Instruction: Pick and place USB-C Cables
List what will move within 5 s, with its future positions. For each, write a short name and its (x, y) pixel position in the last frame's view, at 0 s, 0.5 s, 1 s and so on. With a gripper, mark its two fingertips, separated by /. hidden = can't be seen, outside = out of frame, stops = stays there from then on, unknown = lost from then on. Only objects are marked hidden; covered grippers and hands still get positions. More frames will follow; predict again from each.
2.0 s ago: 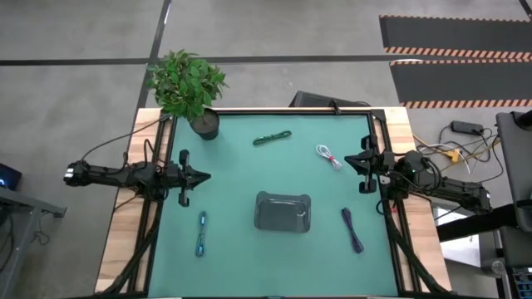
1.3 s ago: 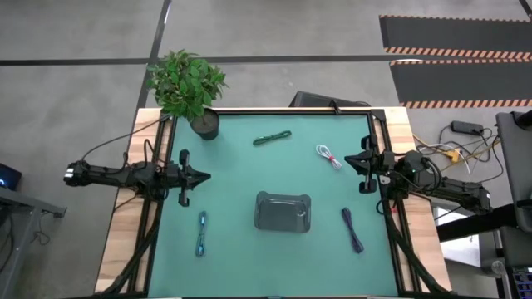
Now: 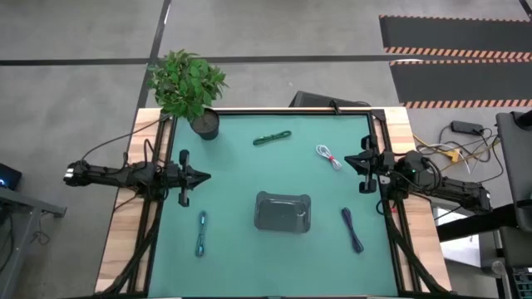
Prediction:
robot's left gripper: (211, 177)/(211, 177) (211, 177)/(211, 177) (211, 177)/(211, 177) (211, 177)/(211, 177) (211, 177)/(211, 177) (211, 177)/(211, 177) (198, 170)/(198, 170) (207, 161)/(207, 162) (227, 161)/(227, 161) (226, 142)/(226, 142) (221, 132)/(221, 132)
robot's right gripper: (343, 159)/(343, 159) (343, 159)/(343, 159) (343, 159)/(343, 159) (343, 159)/(343, 159) (343, 159)/(343, 159) (343, 159)/(343, 159) (348, 151)/(348, 151) (345, 141)/(345, 141) (321, 134)/(321, 134) (314, 139)/(314, 139) (317, 144)/(317, 144)

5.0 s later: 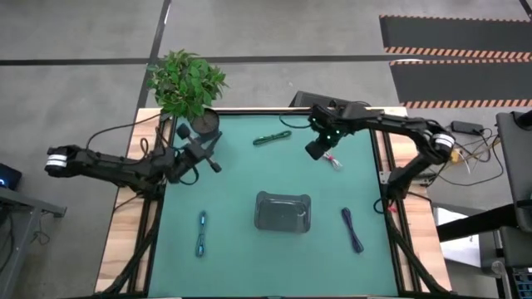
white cable with red tie: (328, 157) (328, 157) (328, 157) (329, 157) (329, 156) (320, 156) (305, 157) hidden (288, 211) (285, 212) hidden
robot's left gripper: (221, 132)/(221, 132) (220, 124)/(220, 124) (223, 125)/(223, 125) (222, 124)/(222, 124) (221, 126)/(221, 126) (224, 143)/(224, 143) (226, 159)/(226, 159) stops
robot's right gripper: (317, 144)/(317, 144) (323, 145)/(324, 144) (323, 154)/(331, 150) (321, 153)/(329, 149) (322, 154)/(327, 151) (320, 143)/(321, 143) (302, 159)/(303, 158) (287, 186)/(287, 184) (283, 213)/(284, 212) (278, 213)/(278, 211) (276, 210)/(277, 208)

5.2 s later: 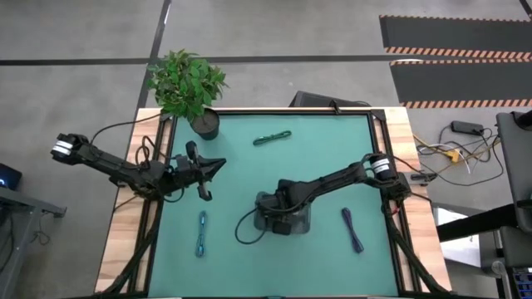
blue bundled cable: (201, 234) (201, 234) (201, 234) (201, 234) (201, 234) (201, 234) (201, 235) (206, 233) (230, 223) (254, 214) (274, 206)
robot's left gripper: (225, 160)/(225, 160) (225, 160)/(225, 160) (226, 165)/(226, 165) (235, 191)/(235, 191) (199, 235)/(199, 235) (197, 231)/(200, 232) (200, 233)/(206, 236) (203, 238)/(204, 239) (197, 244)/(197, 245) (244, 225)/(244, 226) (275, 205)/(275, 206)
robot's right gripper: (275, 210)/(275, 208) (274, 210)/(275, 205) (274, 210)/(275, 201) (289, 205)/(290, 197) (297, 195)/(298, 189) (300, 193)/(300, 188) (300, 194)/(300, 189) (300, 196)/(300, 192) (300, 196)/(300, 193) (303, 198)/(303, 195) (309, 194)/(309, 191)

